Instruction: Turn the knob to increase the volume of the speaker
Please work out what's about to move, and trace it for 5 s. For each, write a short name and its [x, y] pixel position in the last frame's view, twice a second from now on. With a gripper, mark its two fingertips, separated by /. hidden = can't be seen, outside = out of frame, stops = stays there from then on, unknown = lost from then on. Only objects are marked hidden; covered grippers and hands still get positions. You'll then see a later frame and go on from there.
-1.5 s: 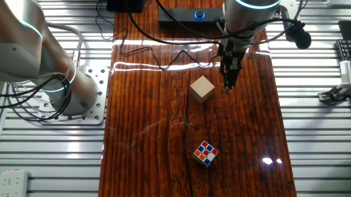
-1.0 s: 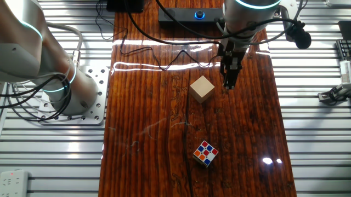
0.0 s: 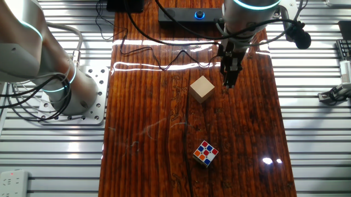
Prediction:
gripper: [224, 58]/[227, 85] [224, 67]/[225, 78] [225, 72]/[225, 73] [225, 72]/[225, 72] [224, 71]/[224, 71] [217, 41]/[217, 41] [218, 34]/[218, 34] stops

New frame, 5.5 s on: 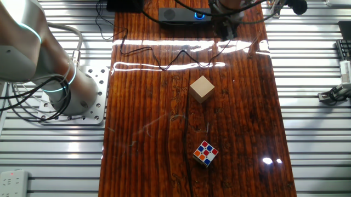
gripper: [217, 33]/[217, 33] [206, 34]/[206, 34] [204, 24]/[204, 24] [202, 13]/[202, 13] [201, 8]/[201, 8] [198, 5]/[198, 5] [198, 5]/[198, 5] [199, 5]/[199, 5] [199, 4]/[199, 4] [200, 5]/[200, 5] [201, 7]/[201, 7]

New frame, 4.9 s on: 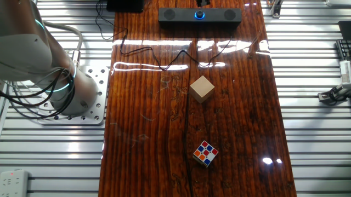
gripper: [200, 6]/[200, 6] [200, 8]/[200, 8] [201, 11]/[201, 11] [200, 11]/[200, 11] [200, 12]/[200, 12] [201, 13]/[201, 13] [201, 13]/[201, 13] [201, 12]/[201, 12] [200, 12]/[201, 13] [199, 8]/[202, 17] [199, 8]/[202, 17]

